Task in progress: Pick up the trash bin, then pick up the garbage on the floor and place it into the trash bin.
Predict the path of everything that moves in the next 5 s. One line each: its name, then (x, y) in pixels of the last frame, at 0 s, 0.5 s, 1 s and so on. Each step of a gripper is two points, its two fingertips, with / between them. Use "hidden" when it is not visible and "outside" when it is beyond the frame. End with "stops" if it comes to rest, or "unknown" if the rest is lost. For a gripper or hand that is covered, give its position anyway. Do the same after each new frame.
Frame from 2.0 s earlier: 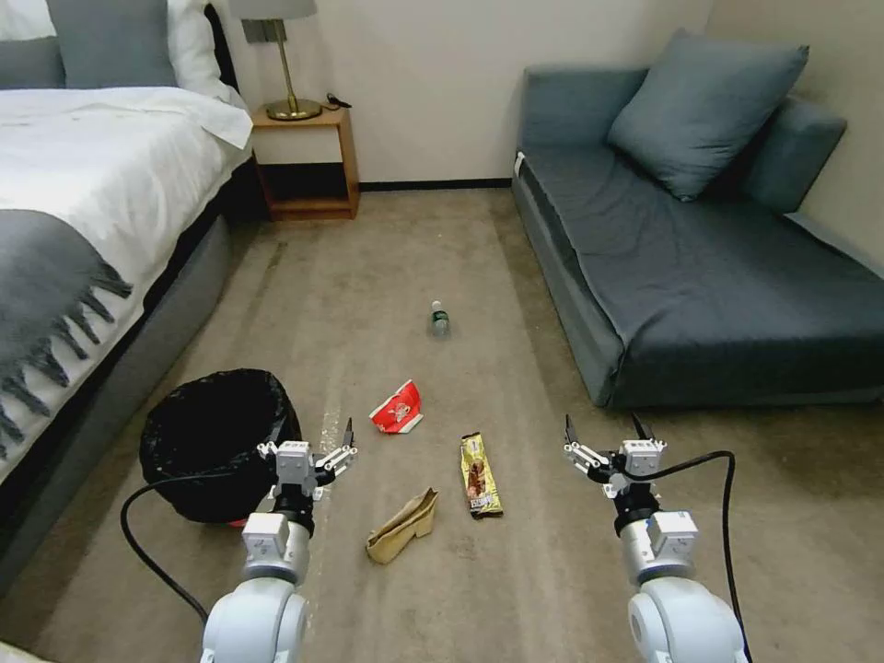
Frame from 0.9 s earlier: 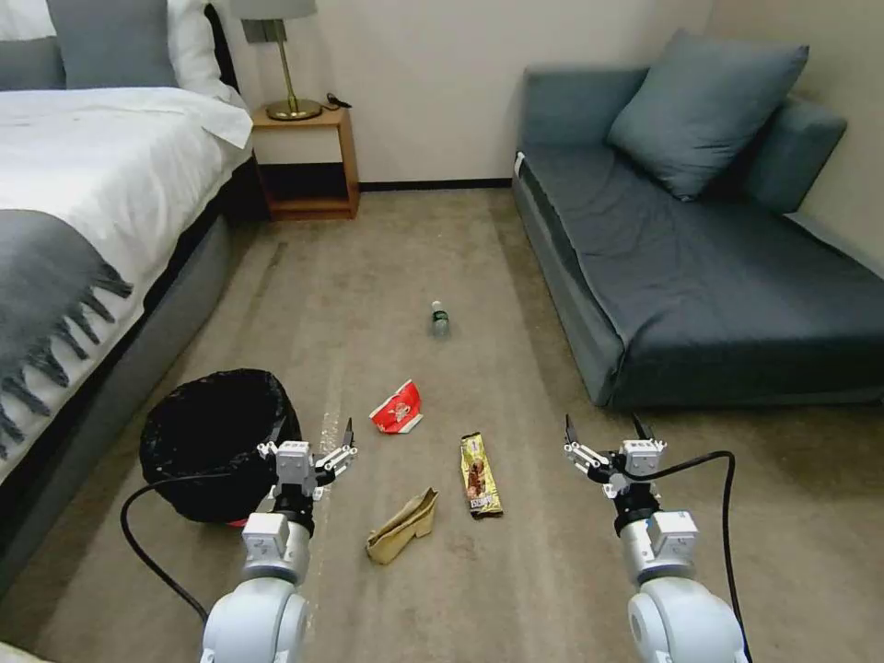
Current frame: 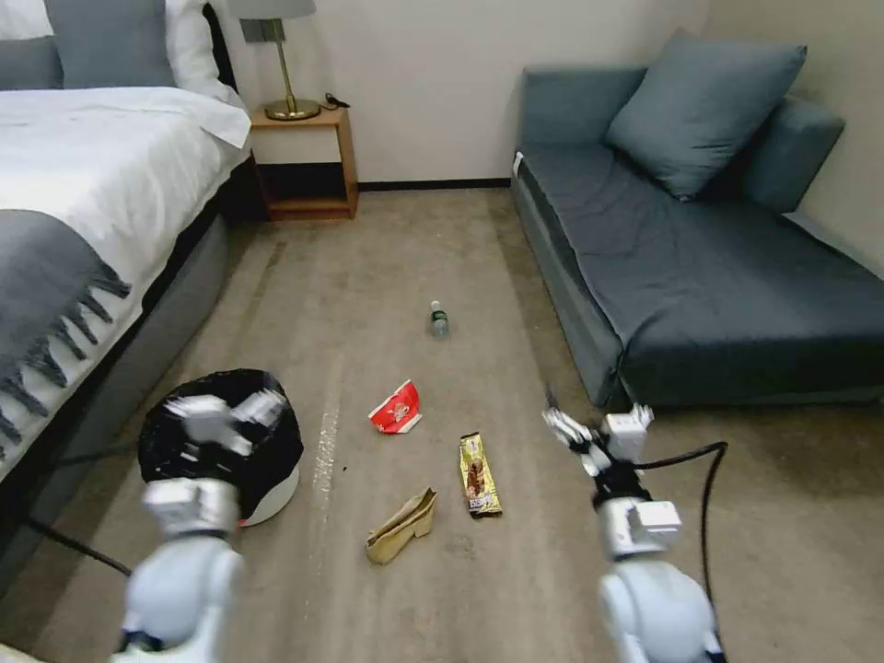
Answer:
trash bin with black liner: (222, 448) (222, 448) (222, 448) (222, 448) (222, 448) (223, 448) (226, 448) (229, 448) (225, 448) (209, 468) (184, 512)
robot's left gripper: (208, 376)/(277, 370) (131, 344)/(208, 331) (179, 393)/(250, 392) (84, 393)/(154, 385) (94, 412)/(156, 402) (113, 427)/(171, 415) (146, 433)/(187, 421) (170, 434)/(181, 431) (164, 431)/(165, 430) (150, 435)/(152, 435) (103, 492)/(105, 491)
robot's right gripper: (622, 385)/(554, 388) (596, 375)/(530, 375) (598, 394)/(535, 395) (600, 398)/(536, 399) (608, 404)/(544, 405) (609, 408)/(544, 408) (612, 410)/(546, 410) (610, 410)/(545, 410) (609, 412)/(545, 412) (597, 424)/(536, 425) (542, 451)/(491, 463)

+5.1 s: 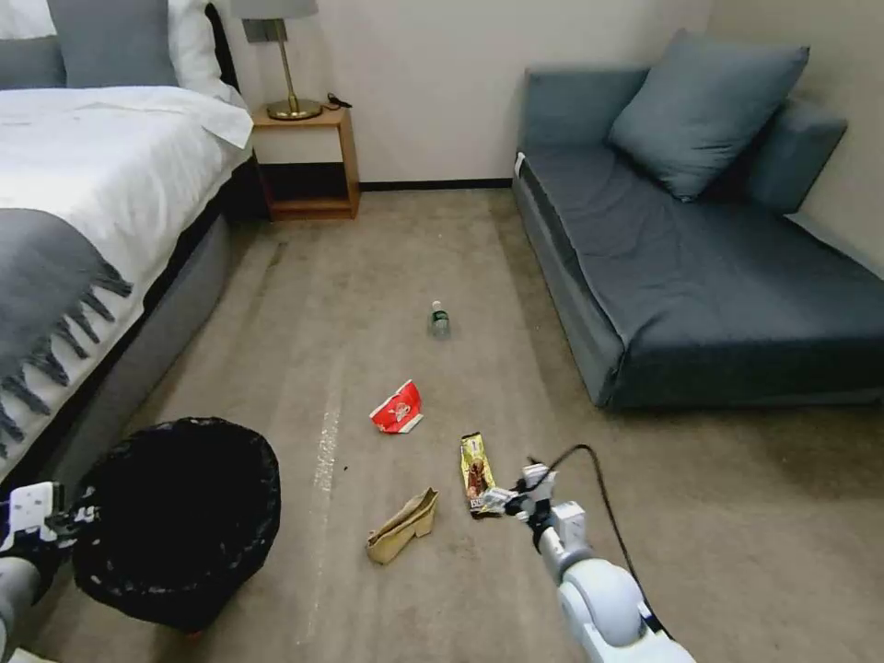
trash bin with black liner: (178, 522) (193, 530) (193, 525) (200, 521) (208, 520) (215, 520) (222, 521) (227, 515) (229, 512) (235, 510) (215, 497)
yellow snack wrapper: (481, 477) (481, 477) (481, 477) (475, 474) (453, 438) (408, 407) (236, 419) (176, 441) (215, 464) (243, 511) (228, 497)
robot's left gripper: (102, 499)/(105, 498) (117, 508)/(119, 508) (118, 502)/(120, 501) (126, 499)/(128, 498) (133, 500)/(136, 499) (144, 498)/(146, 497) (150, 497)/(152, 496) (156, 491)/(158, 491) (159, 489)/(161, 489) (162, 487)/(164, 486) (142, 478)/(144, 477)
robot's right gripper: (526, 460)/(479, 474) (498, 474)/(457, 487) (505, 492)/(469, 505) (495, 495)/(474, 502) (493, 488)/(491, 488) (430, 445)/(430, 445) (266, 457)/(266, 457) (222, 474)/(213, 485) (268, 446)/(227, 490) (376, 412)/(321, 460) (486, 429)/(431, 465)

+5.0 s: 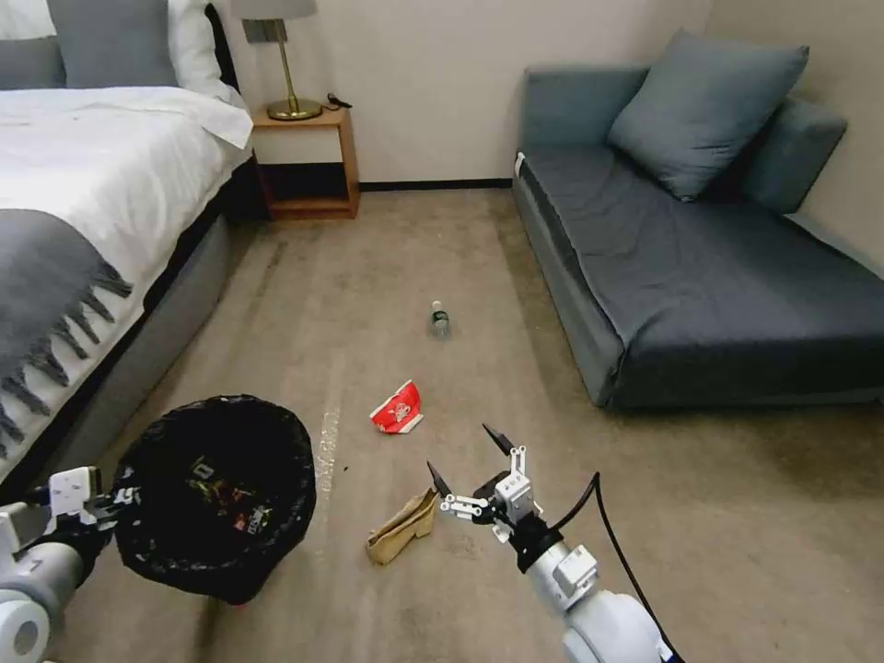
trash bin with black liner: (215, 497) (206, 499) (202, 504) (195, 516) (188, 521) (188, 524) (188, 523) (189, 523) stops
yellow snack wrapper: (228, 497) (220, 498) (216, 503) (208, 514) (202, 518) (202, 521) (202, 520) (203, 520) stops
crumpled brown paper bag: (403, 526) (399, 560) (398, 587) (399, 583) (399, 583) (398, 576) (357, 531) (316, 485) (259, 453) (175, 475) (232, 497)
red and white paper packet: (398, 410) (397, 429) (395, 446) stops
plastic bottle with green label: (439, 320) (439, 331) (439, 341) stops
robot's left gripper: (142, 478)/(144, 477) (130, 478)/(132, 478) (129, 489)/(131, 489) (111, 502)/(113, 501) (111, 505)/(113, 504) (111, 507)/(113, 507) (113, 509)/(115, 508) (110, 508)/(112, 507) (111, 508)/(113, 507) (116, 507)/(118, 506) (118, 504)/(120, 504)
robot's right gripper: (486, 429)/(431, 465) (465, 451)/(414, 491) (446, 493)/(418, 546) (423, 504)/(421, 561) (415, 530)/(421, 581) (414, 554)/(418, 576) (415, 556)/(415, 556) (409, 490)/(409, 490) (292, 471)/(292, 472) (197, 491)/(197, 492) (213, 466)/(186, 503)

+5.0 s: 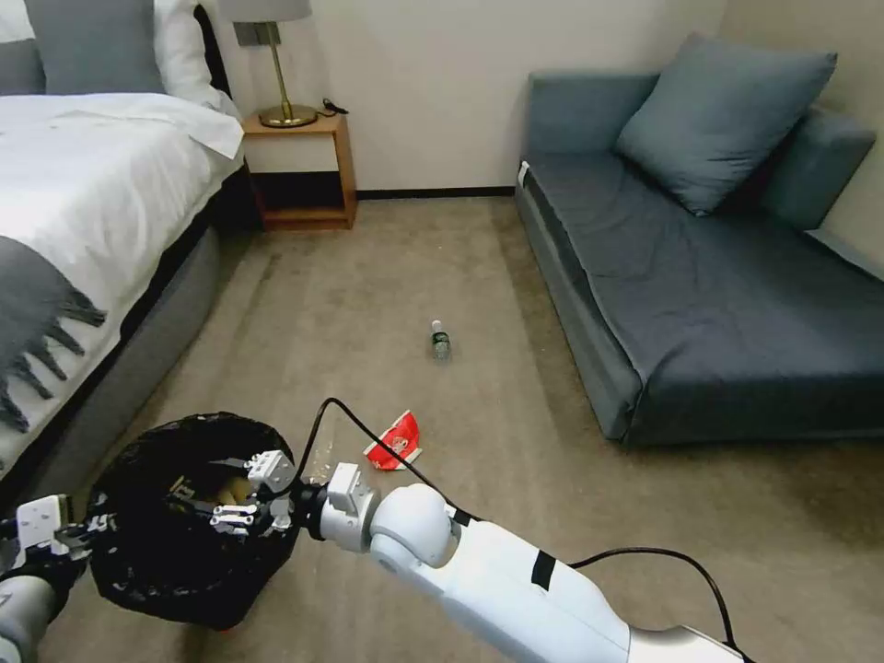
trash bin with black liner: (193, 518) (196, 517) (194, 518) (190, 519) (187, 518) (186, 517) (184, 515) (181, 516) (180, 513) (175, 518) (170, 524)
yellow snack wrapper: (209, 517) (209, 519) (206, 521) (202, 522) (199, 521) (198, 520) (195, 520) (192, 520) (191, 516) (184, 521) (177, 526)
crumpled brown paper bag: (232, 497) (254, 506) (251, 509) (247, 509) (245, 507) (244, 506) (243, 504) (241, 504) (241, 501) (236, 506) (231, 511)
red and white paper packet: (395, 445) (395, 445) (395, 445) (395, 448) (395, 455) (392, 479) (387, 511) (383, 555) (377, 598) stops
plastic bottle with green label: (439, 341) (439, 341) (439, 341) (440, 343) (442, 347) (441, 362) (439, 380) (439, 405) (438, 427) stops
robot's left gripper: (118, 504)/(120, 504) (118, 503)/(120, 503) (121, 501)/(123, 500) (111, 507)/(113, 507) (106, 506)/(108, 505) (105, 503)/(107, 503) (104, 504)/(106, 503) (100, 504)/(102, 503) (100, 503)/(102, 502) (96, 506)/(98, 505) (86, 517)/(88, 516)
robot's right gripper: (213, 466)/(186, 503) (322, 422)/(277, 480) (472, 395)/(423, 434) (506, 437)/(458, 480) (488, 446)/(441, 490) (480, 449)/(435, 496) (482, 453)/(438, 500) (481, 455)/(439, 502) (453, 482)/(422, 543) (415, 511)/(413, 577) (380, 525)/(388, 583)

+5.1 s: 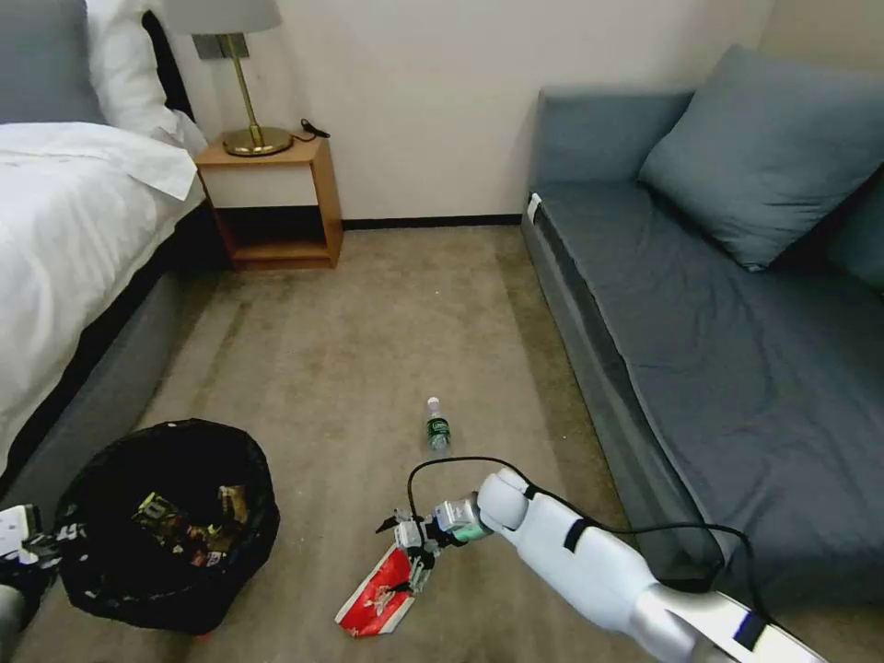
trash bin with black liner: (168, 525) (169, 520) (169, 522) (171, 523) (181, 521) (188, 518) stops
yellow snack wrapper: (175, 528) (177, 523) (178, 525) (179, 526) (190, 524) (197, 522) (201, 521) (200, 524) stops
crumpled brown paper bag: (229, 512) (231, 508) (232, 509) (233, 511) (241, 508) stops
red and white paper packet: (377, 598) (376, 587) (373, 563) (368, 534) (334, 439) (239, 438) (157, 447) (202, 535) (209, 548) stops
plastic bottle with green label: (438, 427) (438, 427) (438, 427) (438, 427) (438, 427) (438, 427) (438, 427) (438, 427) (438, 427) (438, 444) (438, 463)
robot's left gripper: (87, 512)/(89, 511) (88, 508)/(90, 508) (86, 512)/(88, 511) (91, 514)/(93, 513) (103, 511)/(105, 510) (112, 504)/(114, 503) stops
robot's right gripper: (380, 534)/(391, 591) (373, 559)/(384, 603) (382, 575)/(386, 588) (378, 528)/(378, 529) (334, 444)/(333, 444) (207, 444)/(207, 445) (178, 448)/(167, 459) (201, 432)/(157, 479) (359, 393)/(308, 439) (450, 422)/(402, 461) (440, 434)/(393, 475)

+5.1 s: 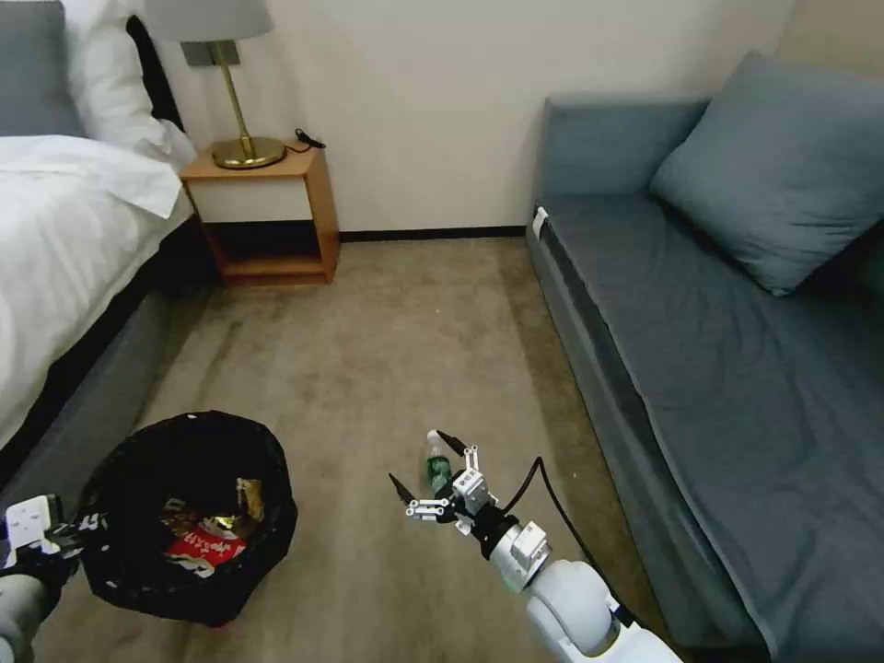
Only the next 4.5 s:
trash bin with black liner: (188, 517) (187, 515) (182, 519) (178, 522) (175, 523) (174, 523) (173, 523) stops
yellow snack wrapper: (197, 529) (197, 529) (191, 531) (187, 534) (184, 535) stops
crumpled brown paper bag: (246, 506) (245, 504) (241, 507) (238, 509) (235, 510) (236, 509) (235, 510) (233, 513) stops
plastic bottle with green label: (438, 465) (438, 530) (438, 543) hidden hidden hidden hidden hidden (156, 446) (154, 452)
robot's left gripper: (109, 504)/(111, 503) (108, 504)/(110, 503) (102, 509)/(104, 508) (98, 512)/(101, 511) (95, 513)/(97, 512) (97, 511)/(99, 510) (97, 511)/(99, 510) (100, 509)/(102, 508) (94, 516)/(96, 515) (89, 517)/(91, 516)
robot's right gripper: (439, 435)/(393, 477) (435, 456)/(390, 498) (446, 499)/(399, 527) (443, 517)/(397, 538) (446, 526)/(404, 544) (437, 534)/(419, 541) (435, 504)/(425, 508) (373, 422)/(362, 427) (192, 428)/(177, 439) (171, 438)/(134, 466)

